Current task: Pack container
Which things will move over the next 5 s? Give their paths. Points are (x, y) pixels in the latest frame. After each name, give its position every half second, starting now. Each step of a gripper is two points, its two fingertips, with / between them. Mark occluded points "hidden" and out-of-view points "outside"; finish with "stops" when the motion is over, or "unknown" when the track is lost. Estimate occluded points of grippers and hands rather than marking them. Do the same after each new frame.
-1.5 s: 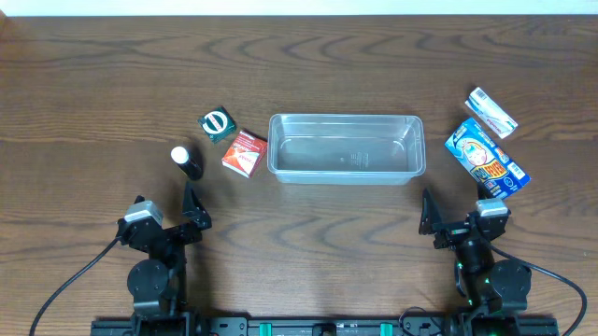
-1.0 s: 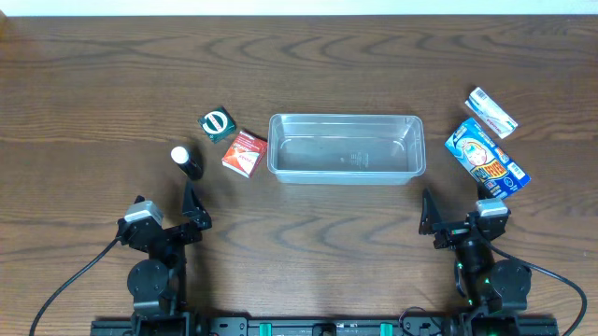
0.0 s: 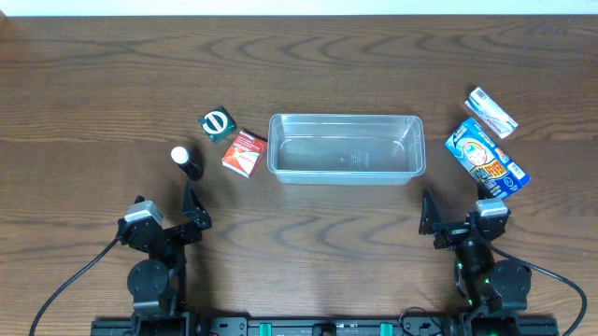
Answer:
large blue box: (487, 159) (487, 159) (487, 159) (487, 159) (487, 159) (487, 159) (476, 156) (448, 144) (419, 133) (402, 126) hidden
robot's right gripper: (427, 189)/(477, 184) (429, 186)/(480, 180) (455, 152)/(514, 146) (476, 122)/(528, 125) (470, 134)/(514, 132) (478, 145)/(500, 143) (488, 147)/(490, 146) (491, 148)/(491, 148) (447, 100)/(447, 100) (387, 119)/(387, 119) (369, 130)/(369, 130)

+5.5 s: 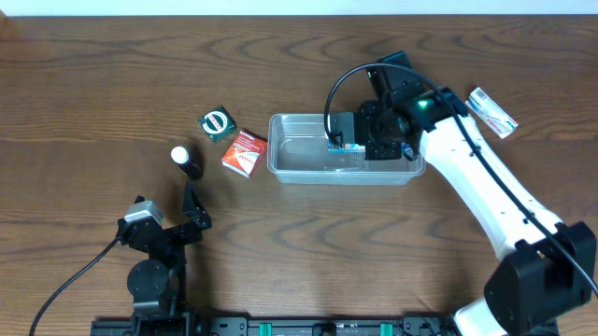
large blue box: (372, 137) (371, 139) (377, 141) (377, 144) (377, 151) (374, 155) stops
robot's right gripper: (360, 137)/(360, 137) (359, 137)/(359, 137) (367, 137)/(367, 137) (369, 148)/(369, 136) (372, 155)/(371, 143) (376, 143)/(379, 124) (354, 166)/(370, 126) (347, 157)/(372, 117) (379, 115)/(421, 93) (473, 74)/(527, 67) (476, 112)/(518, 102)

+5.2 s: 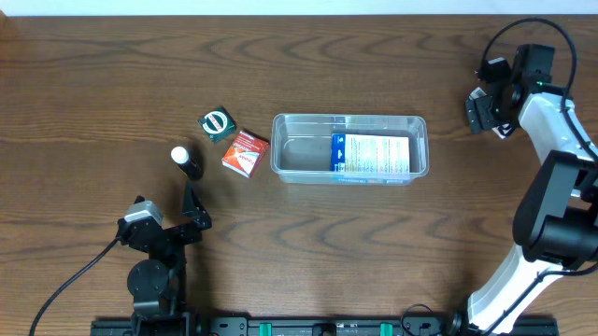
slim white box: (491, 112) (491, 112) (491, 112) (489, 113) (490, 111) (492, 110) (462, 114) (423, 121) (385, 127) (379, 140) (381, 140)
robot's right gripper: (472, 116)/(512, 105) (478, 112)/(500, 105) (479, 111)/(499, 104) (487, 112)/(509, 105) (490, 114)/(496, 112) (492, 113)/(493, 113) (453, 66)/(454, 65) (393, 107)/(393, 107) (382, 132)/(382, 131) (377, 145)/(378, 144) (380, 142)/(380, 141)

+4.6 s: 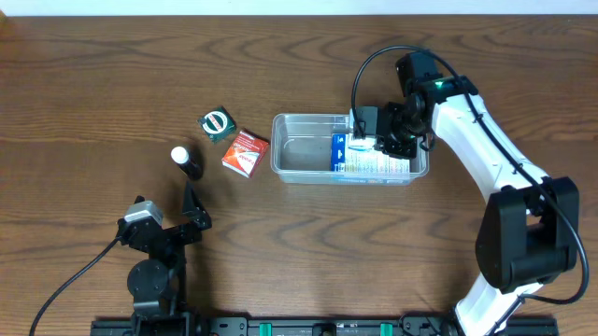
slim white box: (378, 143) (381, 139) (383, 134) (383, 130) stops
robot's left gripper: (143, 198)/(188, 184) (143, 198)/(188, 184) (143, 198)/(188, 184) (143, 198)/(188, 184) (143, 198)/(188, 184) (143, 198)/(188, 184) (146, 197)/(191, 185) (168, 177)/(214, 172) (196, 142)/(236, 137) (214, 120)/(255, 133) (219, 140)/(257, 153)
robot's right gripper: (377, 145)/(377, 144) (382, 141)/(382, 140) (381, 143)/(383, 126) (378, 142)/(381, 121) (388, 123)/(403, 72) (487, 71)/(544, 57) (537, 86)/(596, 92) stops

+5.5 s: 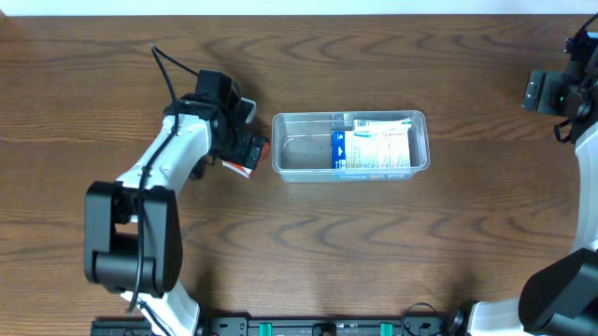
red and white box: (245, 153) (246, 153) (249, 154) (241, 148) (268, 140) (343, 137) (388, 144) (399, 151) (409, 159) (414, 155) (400, 151)
robot's left gripper: (220, 146)/(258, 158) (229, 153)/(260, 164) (233, 154)/(255, 162) (224, 149)/(249, 156) (241, 146)/(269, 149) (332, 129)/(355, 150) (366, 128)/(382, 152) (372, 122)/(386, 147) (393, 137)/(404, 164) (404, 144)/(411, 173) (404, 125)/(413, 156)

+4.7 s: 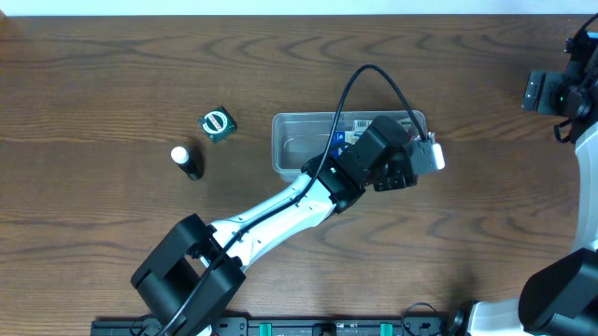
red and white box: (414, 150) (392, 151) stops
small dark green box: (217, 124) (217, 124) (217, 124) (217, 124) (217, 124) (217, 124) (217, 124) (218, 127) (219, 128) (224, 125) (240, 110)
robot's left gripper: (410, 136)/(417, 166) (389, 114)/(399, 144) (362, 108)/(382, 141) (208, 45)/(257, 59) (188, 80)/(229, 92) (196, 93)/(230, 115) (202, 106)/(233, 128) (203, 114)/(233, 136) (208, 123)/(228, 137) (211, 123)/(229, 136) (239, 94)/(258, 111)

